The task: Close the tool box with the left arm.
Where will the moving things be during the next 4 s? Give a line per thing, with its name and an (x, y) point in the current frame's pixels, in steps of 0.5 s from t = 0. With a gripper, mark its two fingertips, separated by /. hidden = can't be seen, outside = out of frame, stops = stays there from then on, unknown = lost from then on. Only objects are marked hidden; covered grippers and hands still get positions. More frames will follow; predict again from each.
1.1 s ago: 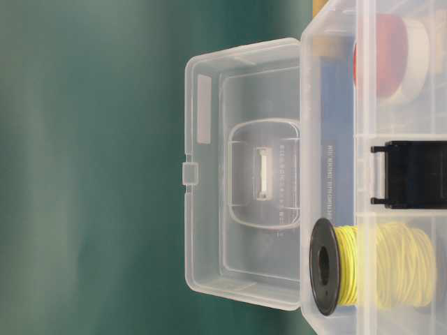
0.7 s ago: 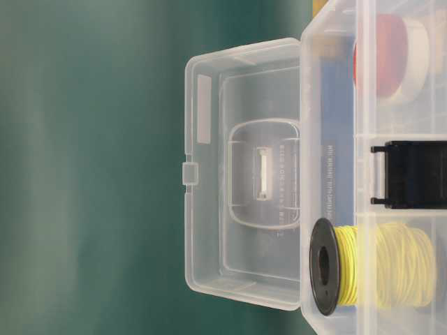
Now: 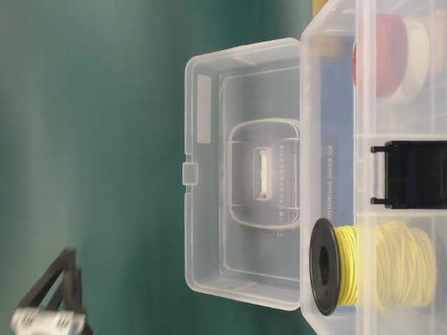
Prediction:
translucent plastic toolbox lid: (243, 174) (243, 174) (243, 174) (236, 174) (237, 171) (271, 163) (294, 166) (299, 167) (299, 167)
black robot gripper: (68, 248)/(75, 251) (147, 214)/(153, 217) (199, 193)/(205, 197) (186, 196)/(191, 201) (170, 215)/(176, 222) (212, 264)/(218, 274) (111, 292)/(119, 299) outside outside

